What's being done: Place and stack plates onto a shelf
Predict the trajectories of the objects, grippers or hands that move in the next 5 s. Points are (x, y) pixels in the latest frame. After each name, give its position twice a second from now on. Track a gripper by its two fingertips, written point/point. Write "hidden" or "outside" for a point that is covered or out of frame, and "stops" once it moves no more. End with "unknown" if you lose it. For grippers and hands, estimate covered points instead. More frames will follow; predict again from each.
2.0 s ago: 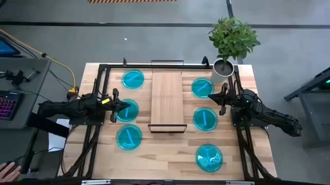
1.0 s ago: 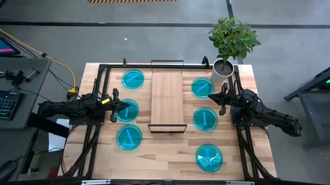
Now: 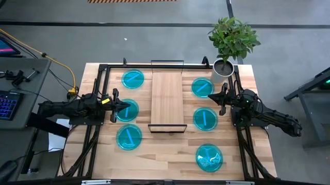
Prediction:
robot's right gripper: (208, 96)/(208, 96) (208, 96)/(208, 96) (208, 96)/(208, 96) (208, 96)/(208, 96) (210, 93)/(210, 93) (208, 89)/(208, 88) (201, 94)/(204, 92) (213, 91)/(218, 91) (212, 90)/(217, 91) (212, 89)/(216, 90) (212, 88)/(215, 89)

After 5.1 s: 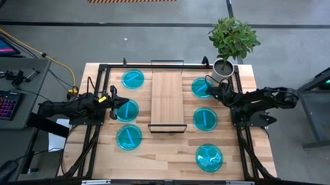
teal plastic plate: (203, 87) (203, 87) (199, 85) (191, 84) (172, 84) (170, 84) (168, 83) stops
robot's left gripper: (129, 100)/(129, 100) (129, 100)/(129, 100) (129, 100)/(129, 100) (129, 100)/(129, 100) (129, 99)/(129, 99) (129, 99)/(129, 99) (129, 98)/(129, 98) (129, 98)/(129, 98) (129, 97)/(129, 97) (129, 94)/(129, 94) (131, 88)/(134, 91)
robot's right gripper: (212, 89)/(215, 90) (213, 88)/(213, 88) (209, 82)/(209, 82) (202, 80)/(202, 80) (182, 78)/(182, 78) (178, 77)/(178, 77) (178, 75)/(178, 75) (177, 73)/(180, 72) (186, 90)/(188, 87) (190, 92)/(191, 89) (190, 92)/(191, 89)

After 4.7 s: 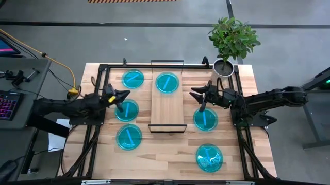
teal plastic plate: (133, 79) (133, 79) (133, 79) (133, 79) (133, 78) (133, 78) (131, 77) (128, 76) (137, 82) (158, 95) (166, 101)
robot's left gripper: (130, 91)/(130, 91) (131, 85)/(134, 88) (131, 86)/(133, 89) (132, 87)/(135, 90) (132, 85)/(134, 88) (130, 84)/(133, 87) (130, 85)/(131, 87) (130, 83)/(130, 83) (136, 86)/(136, 86) (155, 106)/(155, 106) (163, 110)/(163, 110)

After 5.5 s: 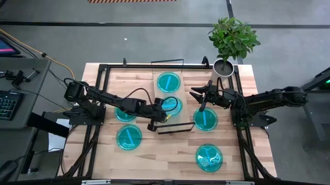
teal plastic plate: (126, 110) (126, 110) (126, 110) (126, 110) (126, 110) (126, 110) (126, 110) (126, 110) (126, 110) (128, 111) (139, 99)
robot's left gripper: (165, 116)/(165, 116) (167, 113)/(167, 116) (159, 101)/(159, 105) (151, 99)/(152, 103) (149, 97)/(150, 101) (147, 98)/(149, 102) (134, 96)/(136, 99) (130, 97)/(132, 99) (130, 99)/(131, 101) (128, 102)/(128, 102) (130, 93)/(130, 93)

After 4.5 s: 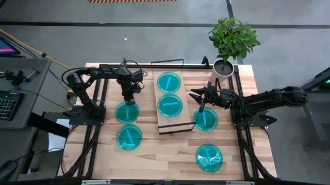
teal plastic plate: (127, 112) (138, 100) (157, 87) (168, 80) (170, 80) stops
robot's left gripper: (128, 101)/(128, 102) (130, 95)/(130, 95) (149, 73)/(149, 73) (155, 76)/(155, 76) (160, 78)/(160, 78) (160, 79)/(160, 79) (157, 78)/(160, 80) (156, 80)/(158, 83) (154, 92)/(154, 96) stops
robot's right gripper: (189, 94)/(191, 90) (189, 94)/(191, 90) (189, 94)/(191, 90) (189, 94)/(191, 90) (189, 94)/(191, 90) (189, 94)/(191, 90) (189, 94)/(191, 90) (189, 94)/(191, 91) (191, 94)/(192, 91) (212, 110)/(215, 108) (215, 117)/(218, 116)

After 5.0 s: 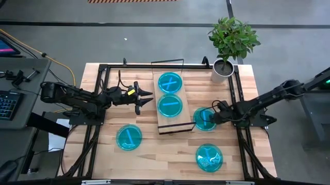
teal plastic plate: (205, 119) (205, 115) (205, 112) (205, 112) (205, 112) (205, 112) (195, 112) (186, 113) stops
robot's right gripper: (215, 117)/(218, 116) (214, 114)/(215, 114) (216, 106)/(216, 106) (214, 96)/(214, 96) (216, 109)/(216, 109) (213, 108)/(217, 108) (209, 109)/(213, 110) (205, 109)/(208, 109) (197, 109)/(200, 107) (193, 113)/(196, 110) (192, 116)/(194, 113)

